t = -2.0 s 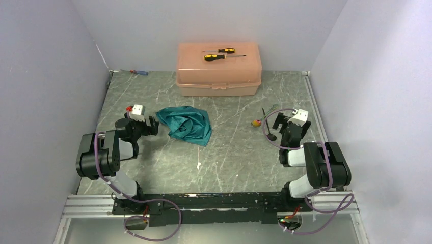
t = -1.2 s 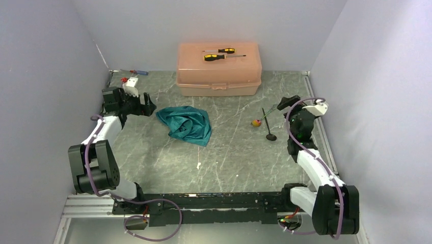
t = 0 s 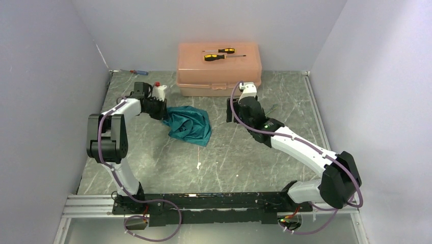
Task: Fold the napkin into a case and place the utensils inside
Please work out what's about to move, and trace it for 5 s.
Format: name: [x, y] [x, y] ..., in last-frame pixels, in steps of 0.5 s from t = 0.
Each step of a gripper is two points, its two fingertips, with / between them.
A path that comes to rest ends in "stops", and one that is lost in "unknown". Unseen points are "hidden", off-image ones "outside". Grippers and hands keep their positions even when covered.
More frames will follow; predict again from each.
teal cloth napkin: [188, 124] [184, 117] [181, 113] [180, 115] [184, 103] [188, 95] [188, 116] [184, 147] [191, 150] stops
robot's left gripper: [170, 118]/[170, 118] [174, 83]/[174, 83] [164, 79]/[164, 79] [163, 78]/[163, 78] [156, 70]/[156, 70] [155, 46]/[155, 46] [150, 86]/[150, 86] [152, 105]/[152, 105] [151, 115]/[151, 115] [131, 106]/[148, 112] [150, 143]/[157, 156]
robot's right gripper: [228, 111]/[243, 109] [214, 101]/[232, 95] [194, 120]/[209, 108] [176, 124]/[186, 116] [195, 94]/[195, 94] [214, 72]/[214, 72] [213, 102]/[213, 102] [218, 96]/[218, 96] [202, 110]/[204, 108] [212, 114]/[230, 105] [220, 165]/[237, 155]

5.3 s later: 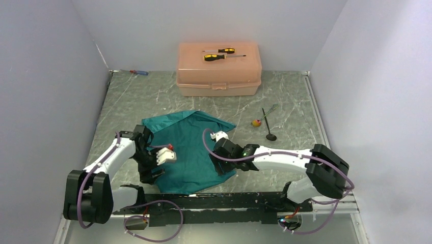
teal cloth napkin: [188, 150] [190, 143] [191, 140] [191, 139] [191, 138] [188, 131] [186, 121] [188, 97] [192, 107] [193, 127] [190, 138]
robot's left gripper: [153, 168]/[154, 183] [155, 161]/[155, 161] [157, 148]/[158, 152] [155, 152]/[155, 163] [159, 156]/[159, 161] [160, 130]/[160, 130] [153, 118]/[153, 118] [147, 60]/[147, 60] [142, 70]/[142, 70] [141, 154]/[141, 154] [142, 151]/[142, 151]
robot's right gripper: [217, 169]/[227, 163] [225, 141]/[225, 141] [226, 145]/[240, 140] [223, 164]/[236, 155] [224, 157]/[224, 157] [225, 132]/[225, 132] [226, 120]/[226, 119] [226, 87]/[226, 87] [223, 100]/[223, 100] [221, 173]/[221, 173] [221, 166]/[221, 166]

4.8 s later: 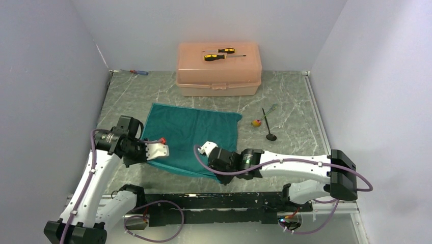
teal cloth napkin: [191, 139] [188, 135] [189, 131] [188, 129] [189, 129] stops
robot's left gripper: [139, 160]/[139, 160] [153, 126]/[153, 126] [157, 111]/[157, 111] [156, 104]/[163, 118] [138, 127]/[145, 138] [140, 136]/[142, 138] [139, 132]/[139, 132] [141, 134]/[141, 134] [141, 134]/[141, 134] [140, 133]/[140, 133] [139, 131]/[139, 131]
robot's right gripper: [219, 177]/[219, 177] [221, 145]/[222, 145] [222, 128]/[238, 121] [228, 137]/[245, 135] [223, 154]/[235, 152] [230, 149]/[232, 149] [239, 148]/[249, 147] [219, 148]/[228, 147] [229, 149]/[232, 149] [237, 143]/[241, 143] [233, 152]/[246, 151]

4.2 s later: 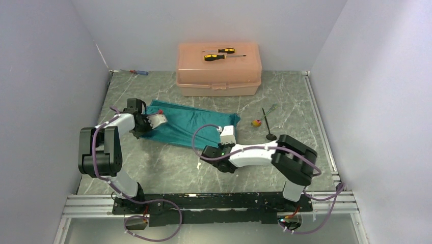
robot's right gripper: [236, 150]/[236, 149] [236, 145]/[249, 143] [224, 157]/[236, 156] [226, 151]/[233, 152] [240, 149]/[246, 150] [231, 149]/[243, 150] [224, 154]/[234, 153] [230, 150]/[239, 150] [235, 144]/[235, 144] [246, 138]/[256, 138] [234, 142]/[249, 142]

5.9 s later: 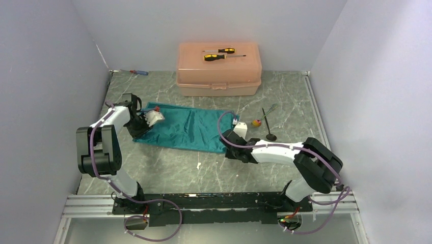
robot's left gripper: [138, 134]/[140, 138] [134, 128]/[137, 134] [138, 124]/[141, 128] [140, 108]/[143, 111] [140, 107]/[144, 110] [138, 108]/[142, 111] [138, 109]/[142, 112] [137, 109]/[141, 113] [138, 109]/[142, 113] [143, 124]/[146, 128] [144, 135]/[147, 139]
robot's right gripper: [228, 152]/[231, 152] [232, 156]/[248, 158] [230, 153]/[245, 158] [238, 114]/[250, 118] [237, 116]/[244, 118] [236, 117]/[240, 118] [239, 118]/[239, 118] [242, 118]/[242, 118] [244, 120]/[244, 120] [241, 117]/[247, 118] [225, 114]/[229, 114]

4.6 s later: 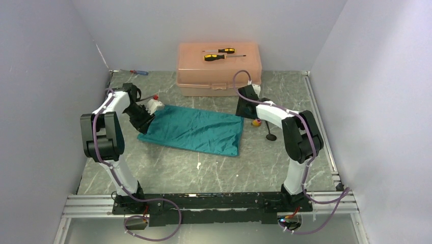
teal cloth napkin: [192, 130] [192, 130] [192, 130] [192, 130] [193, 130] [196, 130] [204, 131] [195, 130] [188, 129] [183, 129] [179, 128]
robot's right gripper: [240, 114]/[249, 115] [213, 122]/[216, 122] [220, 143]/[232, 145] [228, 156]/[240, 160] [233, 152]/[237, 155] [244, 151]/[244, 151] [253, 153]/[253, 153] [226, 136]/[226, 136] [189, 132]/[189, 132] [169, 133]/[169, 133] [150, 137]/[153, 136]

